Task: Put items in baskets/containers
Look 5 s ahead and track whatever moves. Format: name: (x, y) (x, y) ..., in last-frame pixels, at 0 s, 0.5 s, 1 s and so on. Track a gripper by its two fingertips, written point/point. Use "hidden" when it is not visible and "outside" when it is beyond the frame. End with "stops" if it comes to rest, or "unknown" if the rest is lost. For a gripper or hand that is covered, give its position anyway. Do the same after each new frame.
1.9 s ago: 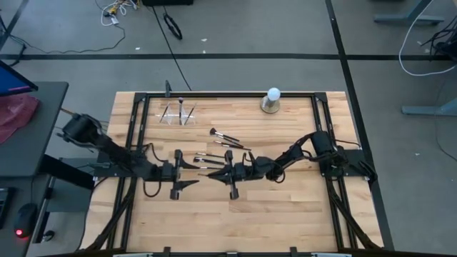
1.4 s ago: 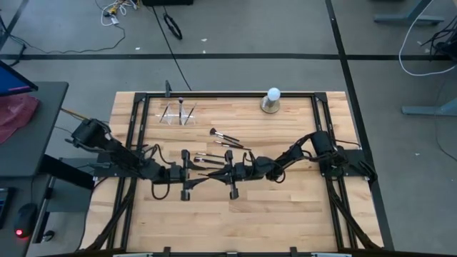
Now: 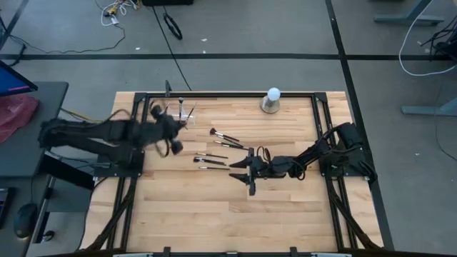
slim black makeup brush: (180, 124) (179, 120) (177, 116) stops
robot's left gripper: (185, 122)/(185, 123) (183, 104)/(184, 105) (186, 104)/(186, 105) (183, 102)/(183, 103) (184, 106)/(185, 107) (181, 103)/(183, 106) (172, 100)/(177, 105) (187, 140)/(188, 145) (190, 155)/(190, 160) stops
robot's right gripper: (229, 174)/(229, 166) (229, 174)/(229, 166) (229, 174)/(229, 166) (229, 175)/(229, 166) (229, 175)/(229, 166) (229, 175)/(229, 166) (229, 175)/(229, 167) (224, 178)/(225, 170) (205, 175)/(206, 167) (209, 171)/(209, 166) (210, 168)/(211, 168)

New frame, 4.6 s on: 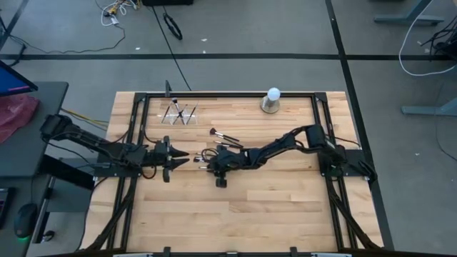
thin silver-tipped makeup brush: (214, 168) (214, 168) (217, 171) (216, 181) (216, 187) (215, 187) (214, 186) (209, 180) (191, 152) (174, 123) (167, 112)
robot's left gripper: (189, 154)/(189, 159) (189, 155)/(189, 160) (185, 170)/(184, 176) (202, 179)/(201, 185) (218, 184)/(217, 190) (217, 185)/(217, 186) (217, 187)/(216, 187) (217, 182)/(217, 183) (188, 133)/(188, 133) (166, 105)/(166, 105) (165, 108)/(166, 108)
robot's right gripper: (209, 171)/(209, 167) (210, 169)/(210, 168) (207, 173)/(207, 173) (207, 181)/(207, 181) (208, 185)/(208, 184) (208, 184)/(208, 184) (207, 186)/(207, 185) (214, 186)/(213, 175) (236, 184)/(236, 175) stops

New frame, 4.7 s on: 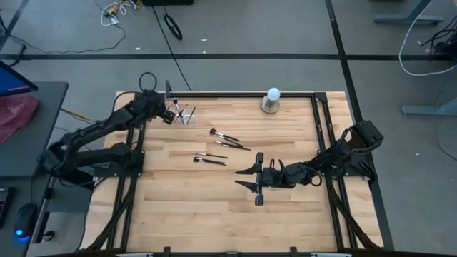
long black makeup brush: (232, 146) (232, 146) (232, 146) (232, 146) (232, 146) (232, 146) (233, 146) (234, 148) (235, 150) (236, 153) (226, 160)
robot's left gripper: (164, 104)/(165, 105) (164, 109)/(166, 110) (161, 104)/(167, 109) (185, 125)/(189, 131) (193, 154)/(194, 161) (191, 156)/(192, 164) (191, 156)/(192, 163) (191, 156)/(192, 163) (191, 156)/(192, 163) (191, 157)/(192, 165) (199, 164)/(199, 173)
robot's right gripper: (235, 181)/(235, 173) (235, 181)/(235, 173) (235, 181)/(235, 174) (232, 177)/(233, 170) (220, 166)/(223, 159) (228, 153)/(230, 146) (231, 153)/(233, 147) (231, 156)/(232, 150) (229, 153)/(230, 152) (229, 152)/(229, 152) (214, 160)/(214, 160)

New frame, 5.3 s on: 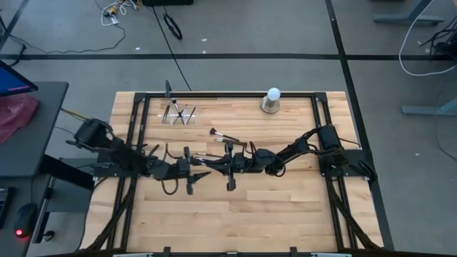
long black makeup brush: (216, 166) (216, 168) (216, 168) (214, 170) (207, 171) (198, 153) (190, 133) (184, 116) (188, 116) stops
robot's left gripper: (210, 164)/(211, 173) (217, 163)/(218, 172) (217, 166)/(218, 169) (217, 171)/(217, 171) (217, 172)/(217, 173) (203, 153)/(203, 153) (188, 120)/(188, 120) (189, 109)/(189, 109) (188, 109)/(188, 109) (189, 115)/(189, 115) (188, 114)/(190, 116)
robot's right gripper: (207, 164)/(207, 163) (207, 166)/(207, 166) (207, 166)/(207, 165) (207, 171)/(207, 169) (216, 180)/(215, 170) (236, 185)/(235, 176) stops

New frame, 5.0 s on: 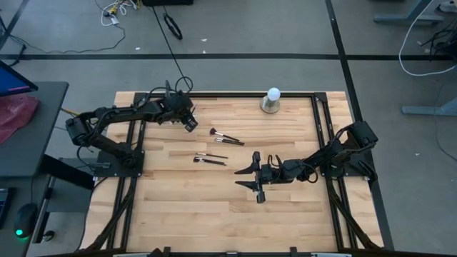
large fluffy powder brush: (224, 135) (224, 135) (224, 135) (224, 135) (224, 135) (225, 134) (226, 132) (225, 132) (217, 149) (213, 178) (214, 188)
robot's left gripper: (188, 113)/(190, 116) (188, 109)/(192, 113) (193, 118)/(196, 124) (197, 161)/(198, 168) (195, 163)/(196, 170) (195, 162)/(196, 169) (194, 162)/(196, 169) (194, 162)/(196, 169) (197, 166)/(198, 172) (206, 178)/(205, 185) (208, 187)/(205, 199)
robot's right gripper: (235, 182)/(234, 174) (235, 182)/(234, 174) (235, 184)/(234, 176) (224, 178)/(225, 171) (219, 140)/(223, 133) (221, 135)/(225, 129) (223, 132)/(225, 129) (225, 131)/(225, 131) (211, 142)/(211, 142) (214, 185)/(214, 185) (213, 189)/(213, 188)

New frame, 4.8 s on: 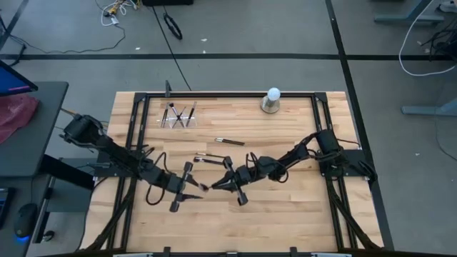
large fluffy powder brush: (214, 188) (214, 188) (214, 188) (213, 188) (211, 190) (203, 179) (183, 146) (164, 116) (161, 109) (164, 111) (164, 111)
robot's left gripper: (206, 189)/(203, 198) (209, 184)/(206, 198) (209, 187)/(207, 196) (209, 190)/(208, 193) (208, 193)/(208, 194) (206, 188)/(206, 188) (186, 143)/(186, 144) (167, 111)/(167, 111) (162, 101)/(162, 101) (163, 108)/(163, 108) (160, 107)/(162, 108)
robot's right gripper: (213, 189)/(213, 188) (213, 189)/(212, 188) (213, 189)/(212, 188) (213, 189)/(212, 189) (213, 191)/(211, 186) (223, 180)/(219, 171) (234, 180)/(233, 171) stops

